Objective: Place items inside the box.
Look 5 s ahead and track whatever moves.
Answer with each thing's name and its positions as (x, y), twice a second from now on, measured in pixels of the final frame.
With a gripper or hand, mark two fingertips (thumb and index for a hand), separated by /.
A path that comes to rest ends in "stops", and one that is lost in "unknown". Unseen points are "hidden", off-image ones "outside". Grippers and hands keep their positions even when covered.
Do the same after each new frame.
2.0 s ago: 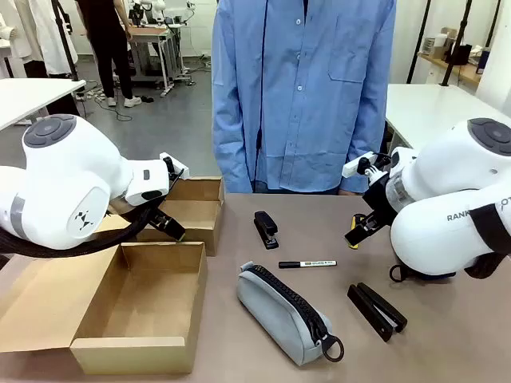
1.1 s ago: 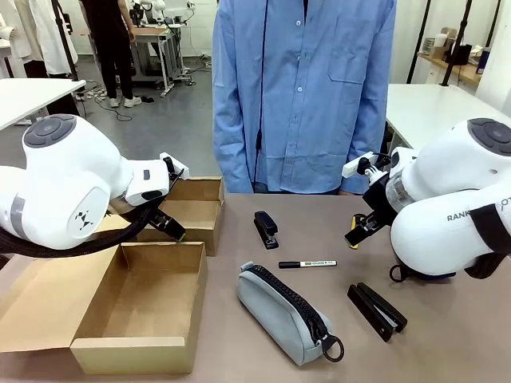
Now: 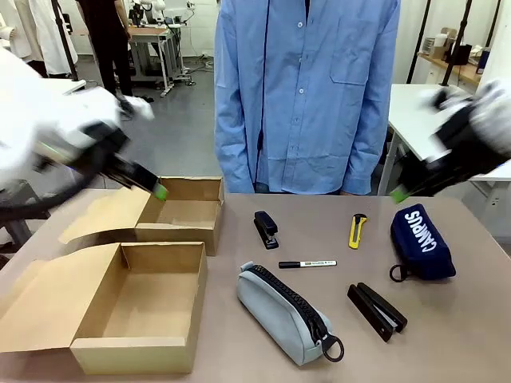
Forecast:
navy pencil case: (422, 243) (422, 243) (422, 243) (422, 243) (422, 243) (414, 236) (374, 201) (334, 165) (252, 156) (178, 180) (170, 208)
hand on the left: outside outside outside outside outside outside outside (314, 138)/(303, 155) (246, 139)/(236, 151) (178, 166)/(158, 170) (174, 204)/(153, 210)
hand on the right: outside outside outside (333, 194)/(341, 201) (363, 223)/(390, 233) (387, 242)/(430, 256) (356, 192)/(387, 205) (325, 142)/(344, 155) (307, 133)/(313, 151) (331, 174)/(333, 188) (345, 195)/(352, 202)
robot's left gripper: (168, 200)/(141, 189) (9, 155)/(14, 174) outside outside stops
robot's right gripper: (424, 195)/(390, 201) outside outside outside outside outside outside outside (481, 240)/(463, 209) (432, 240)/(405, 215) (393, 260)/(354, 254)

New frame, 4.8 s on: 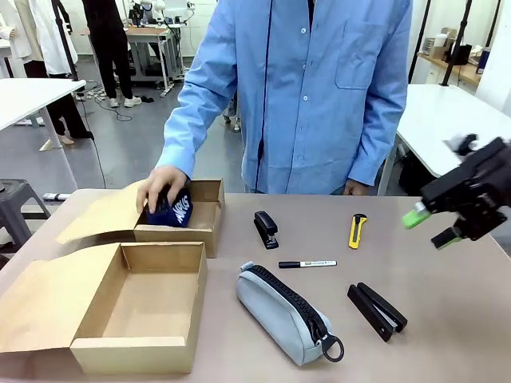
light gray pencil case: (286, 314) (286, 314) (286, 314) (286, 314) (286, 314) (286, 314) (286, 314) (286, 314) (286, 316) (283, 317) (338, 322)
hand on the left: (170, 203)/(152, 211) (180, 207)/(154, 208) (247, 160)/(247, 167) outside outside outside outside outside outside outside outside
hand on the right: (345, 195)/(352, 202) outside outside outside outside outside outside outside (351, 231)/(359, 239) (354, 224)/(363, 231) (325, 179)/(326, 192)
robot's right gripper: (430, 248)/(400, 228) (343, 262)/(294, 264) (313, 268)/(265, 267) (311, 269)/(263, 269) (296, 277)/(261, 300) (297, 274)/(264, 295) (293, 303)/(260, 324) (289, 305)/(264, 321) (281, 311)/(273, 316) (277, 314)/(275, 315) (292, 316)/(289, 316)

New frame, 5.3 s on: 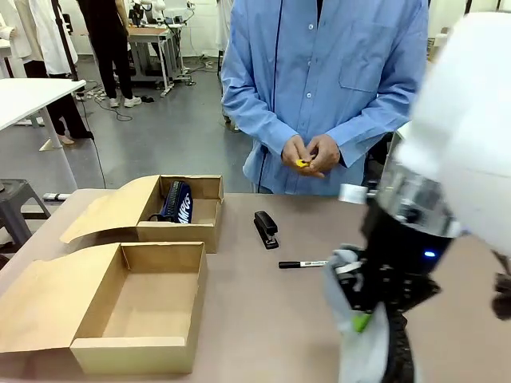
light gray pencil case: (370, 326) (353, 305) (234, 267) (159, 267) (157, 267) (130, 279) (126, 293) (127, 301) stops
yellow utility knife: (304, 162) (212, 163) (198, 191) hidden hidden (200, 215) stops
large black stapler: (378, 311) (378, 311) (378, 311) (378, 311) (378, 311) (378, 311) (378, 311) (378, 311) (378, 312) (379, 303) (373, 247)
hand on the left: (308, 160)/(303, 168) (217, 162)/(208, 168) (203, 193)/(192, 201) outside outside outside outside outside outside outside outside
hand on the right: (308, 152)/(303, 168) (324, 181)/(329, 190) outside outside outside outside outside outside (343, 265)/(366, 286) (357, 310)/(393, 330) (359, 249)/(373, 263)
robot's right gripper: (354, 325)/(350, 325) (349, 296)/(347, 295) (232, 253)/(230, 252) (162, 257)/(159, 256) (166, 254)/(164, 254) (138, 265)/(136, 265) (128, 286)/(126, 286) (134, 303)/(131, 303) (148, 300)/(116, 300) (154, 297)/(107, 297) (154, 293)/(106, 292)

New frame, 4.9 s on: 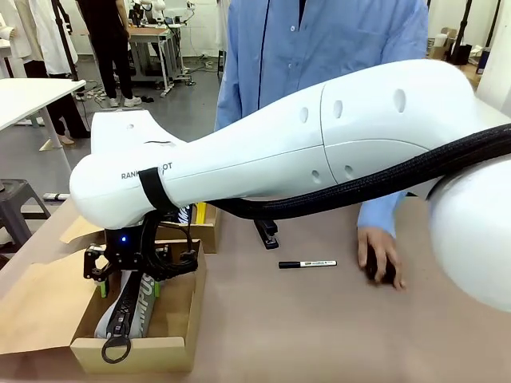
large black stapler: (378, 263) (352, 184) (293, 184) (234, 185) (201, 194) (206, 210) (208, 213) stops
hand on the left: outside outside outside outside (211, 192)/(192, 203) (215, 202)/(196, 214) (215, 203)/(197, 220) outside outside outside outside
hand on the right: (363, 265)/(378, 280) (344, 186)/(356, 195) (337, 184)/(347, 193) (329, 182)/(337, 190) (333, 187)/(339, 194) (345, 196)/(351, 203) outside outside outside outside outside
robot's right gripper: (154, 295)/(107, 294) (157, 273)/(103, 274) (222, 265)/(163, 270) (241, 245)/(183, 241) (373, 226)/(344, 182) (435, 216)/(447, 167) (432, 227)/(453, 190) (432, 217)/(453, 176) (434, 219)/(455, 178) (432, 224)/(442, 187) (374, 210)/(346, 190)

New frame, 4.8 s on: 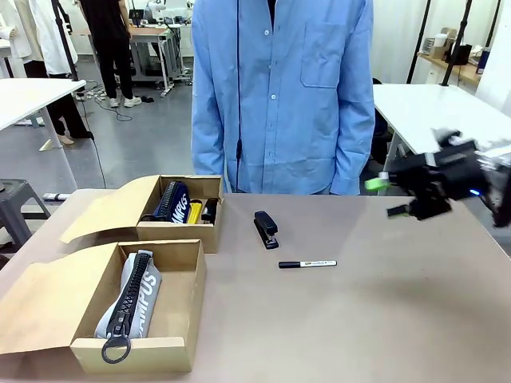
white marker with black cap: (307, 264) (307, 264) (307, 264) (312, 252) (312, 227) (289, 164) (238, 166) (190, 199) (191, 214) stops
hand on the left: outside outside outside outside outside (265, 161)/(266, 169) (233, 160)/(228, 168) (191, 194)/(184, 203) (192, 202)/(183, 209) (193, 179)/(183, 187) (195, 155)/(187, 163)
hand on the right: outside (311, 181)/(315, 188) (298, 232)/(297, 250) (307, 232)/(307, 248) (311, 218)/(311, 231) (296, 161)/(290, 172) (283, 152)/(275, 167) outside outside outside outside
robot's right gripper: (389, 216)/(373, 188) (376, 212)/(347, 195) (447, 212)/(422, 187) outside/(505, 199) (484, 239)/(465, 207) (418, 226)/(390, 202) (327, 209)/(288, 200) (326, 205)/(287, 198) (298, 214)/(263, 212) (277, 224)/(244, 221) (282, 227)/(250, 228)

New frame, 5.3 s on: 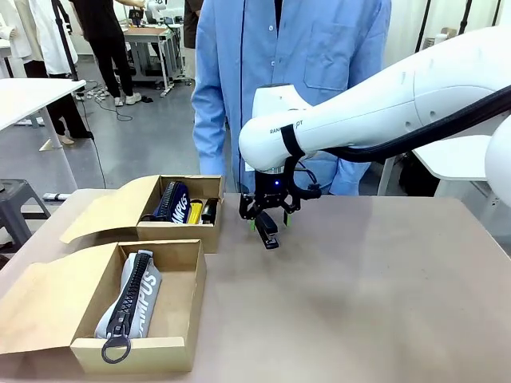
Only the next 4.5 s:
small black stapler: (266, 230) (266, 230) (267, 230) (276, 219) (285, 209) (318, 219) (368, 271) (345, 264) (303, 254) (415, 273)
cardboard box with hinged lid: (159, 213) (159, 213) (159, 213) (159, 213) (159, 213) (159, 213) (159, 213) (155, 203) (179, 205) (180, 211)
hand on the left: outside outside outside outside outside (230, 191)/(225, 199) (155, 152)/(152, 168) (137, 138)/(137, 158) (180, 128)/(172, 143) (214, 167)/(206, 172)
hand on the right: outside outside outside outside (322, 191)/(328, 197) (293, 177)/(295, 188) (125, 171)/(116, 190) (106, 177)/(100, 213) (173, 169)/(160, 199) (208, 201)/(212, 215)
robot's right gripper: (285, 226)/(253, 230) (279, 235)/(253, 239) (269, 238)/(263, 239) (270, 237)/(263, 238) (276, 223)/(276, 223) (324, 236)/(324, 236) (367, 282)/(367, 282) (343, 274)/(343, 274) (304, 264)/(304, 264) (411, 284)/(411, 284)

